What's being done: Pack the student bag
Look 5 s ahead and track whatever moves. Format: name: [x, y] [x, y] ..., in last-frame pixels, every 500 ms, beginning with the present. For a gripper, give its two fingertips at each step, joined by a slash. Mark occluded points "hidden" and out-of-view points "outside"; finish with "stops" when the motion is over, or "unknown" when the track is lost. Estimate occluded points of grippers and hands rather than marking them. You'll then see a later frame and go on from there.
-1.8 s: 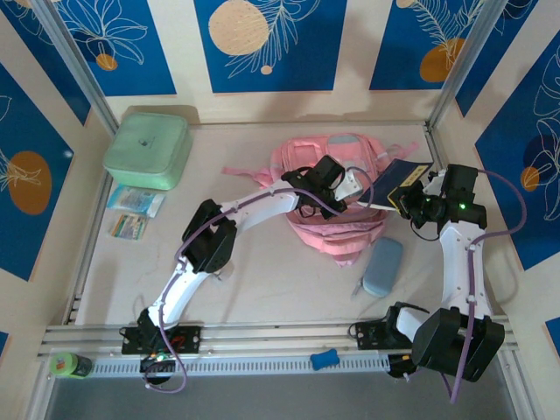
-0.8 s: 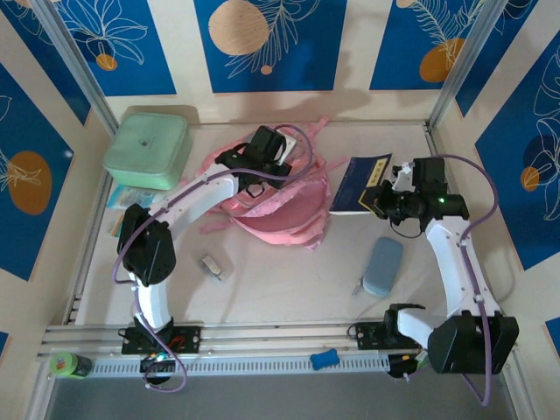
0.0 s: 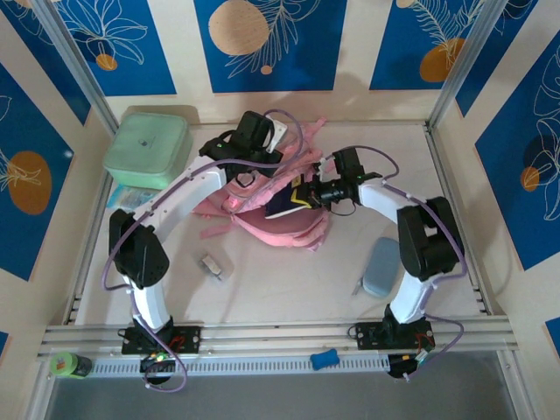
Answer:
pink backpack: [263, 187] [263, 187] [263, 187] [263, 187] [263, 187] [264, 186] [264, 185] [266, 183] [270, 180] [272, 179] [276, 178]
robot's left gripper: [273, 157]/[274, 158] [272, 159]/[273, 159] [273, 161]/[274, 161] [274, 161]/[274, 161] [276, 166]/[277, 167] [257, 188]/[275, 191] [212, 212]/[229, 203] [221, 212]/[229, 204] [225, 207]/[230, 200] [219, 212]/[226, 202] [228, 199]/[228, 199]
robot's right gripper: [294, 199]/[295, 200] [308, 201]/[316, 207] [303, 219]/[303, 219] [297, 188]/[297, 188] [313, 190]/[316, 191] [317, 206]/[323, 208] [287, 227]/[294, 228] [288, 232]/[295, 233] [292, 232]/[299, 234] [295, 234]/[302, 235] [298, 232]/[306, 234]

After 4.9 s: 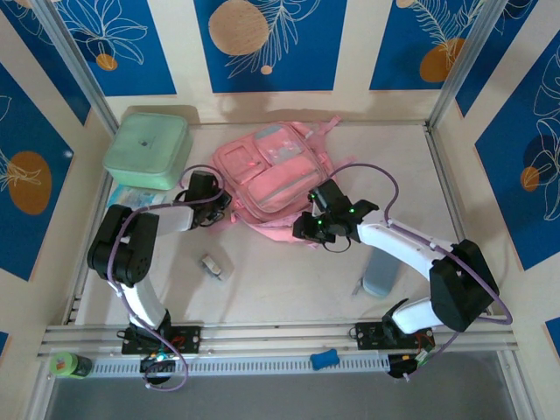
pink backpack: [273, 178] [286, 178] [299, 178] [301, 179] [299, 178] [299, 179] [301, 179] [298, 178] stops
robot's left gripper: [226, 201]/[228, 199] [238, 197]/[239, 197] [262, 209]/[263, 209] [266, 212]/[266, 212] [268, 212]/[268, 212] [268, 213]/[268, 213] [268, 214]/[268, 214] [267, 214]/[267, 214] stops
robot's right gripper: [298, 232]/[305, 234] [305, 227]/[314, 228] [286, 238]/[300, 237] [280, 229]/[294, 231] [283, 221]/[295, 225] [297, 231]/[307, 232] [293, 240]/[303, 239] [295, 239]/[306, 237] [288, 227]/[300, 225] [290, 227]/[301, 225] [294, 225]/[298, 224]

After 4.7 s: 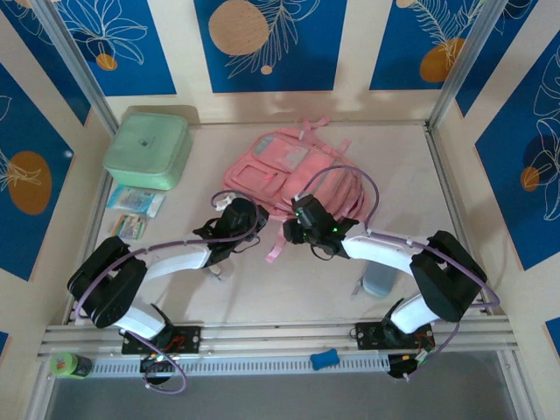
robot's left gripper: [265, 212]/[265, 212] [264, 211]/[264, 211] [261, 209]/[261, 209] [259, 208]/[259, 208] [258, 207]/[258, 207] [249, 196]/[249, 196] [243, 190]/[252, 183] [275, 220]/[284, 209] [284, 219]/[290, 211] [286, 214]/[286, 214] [264, 208]/[265, 208]
robot's right gripper: [290, 226]/[299, 225] [296, 228]/[297, 228] [314, 232]/[315, 232] [307, 227]/[312, 226] [306, 224]/[307, 224] [325, 226]/[325, 226] [308, 230]/[308, 230] [308, 232]/[308, 232] [309, 233]/[309, 233] [316, 232]/[317, 232] [324, 234]/[324, 234]

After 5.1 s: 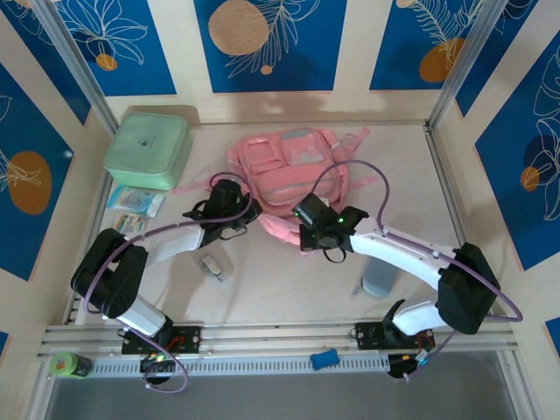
pink backpack: [290, 181] [289, 182] [288, 183] [288, 183] [287, 185] [287, 187] [287, 188] [287, 188] [286, 189] [280, 190] [275, 188]
robot's left gripper: [258, 207]/[258, 207] [252, 214]/[260, 208] [271, 227]/[275, 222] [270, 223]/[270, 223] [246, 210]/[246, 210] [242, 211]/[249, 202] [268, 233]/[275, 221] [277, 233]/[281, 225] [274, 226]/[274, 226] [243, 219]/[243, 219] [234, 216]/[234, 216]
robot's right gripper: [315, 235]/[315, 235] [303, 234]/[303, 234] [300, 234]/[302, 234] [303, 234]/[303, 233] [309, 233]/[309, 233] [296, 237]/[296, 237] [297, 237]/[297, 237] [295, 239]/[296, 239] [296, 238]/[297, 238] [314, 233]/[314, 233] [325, 220]/[325, 220]

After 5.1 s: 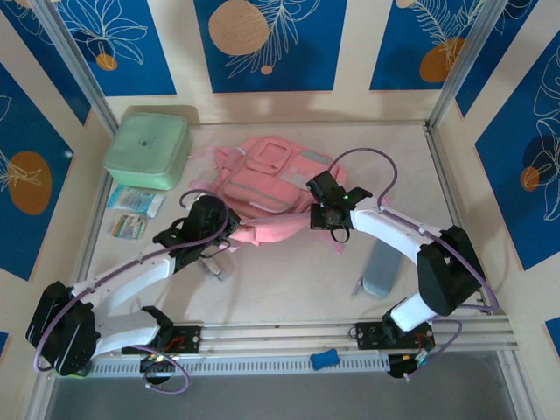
robot's left gripper: [234, 216]/[234, 216] [224, 212]/[226, 211] [229, 212]/[238, 207] [240, 242]/[254, 229] [241, 234]/[242, 234] [230, 229]/[233, 226] [241, 216]/[251, 211] [272, 220]/[281, 217] [270, 230]/[276, 228] [266, 230]/[271, 228] [248, 213]/[258, 211]
robot's right gripper: [327, 219]/[327, 219] [311, 222]/[324, 221] [315, 215]/[329, 218] [311, 237]/[326, 237] [305, 227]/[321, 227] [313, 224]/[329, 224] [315, 199]/[327, 206] [308, 193]/[319, 201] [311, 194]/[313, 196] [313, 192]/[313, 192] [309, 197]/[310, 198]

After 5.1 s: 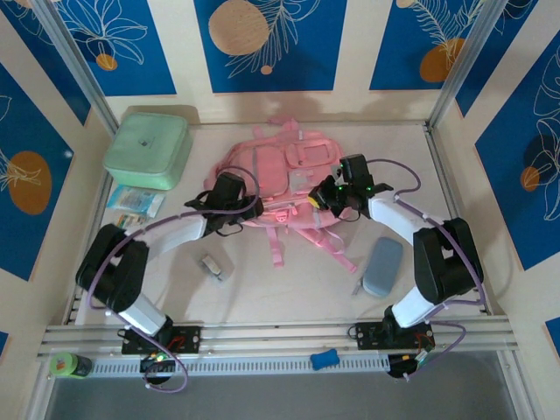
robot's left gripper: [248, 211]/[259, 207] [277, 216]/[298, 215] [282, 217]/[298, 216] [284, 210]/[291, 209] [277, 211]/[285, 211] [278, 209]/[287, 209] [278, 208]/[286, 208] [279, 210]/[285, 209] [273, 209]/[273, 209] [273, 214]/[273, 214] [285, 207]/[295, 207]
robot's right gripper: [310, 198]/[310, 198] [310, 198]/[310, 198] [309, 198]/[309, 198] [309, 198]/[309, 198] [310, 198]/[310, 198] [310, 198]/[310, 198] [310, 199]/[310, 199] [310, 199]/[310, 199] [313, 196]/[313, 196] [320, 186]/[321, 186] [321, 188]/[321, 188]

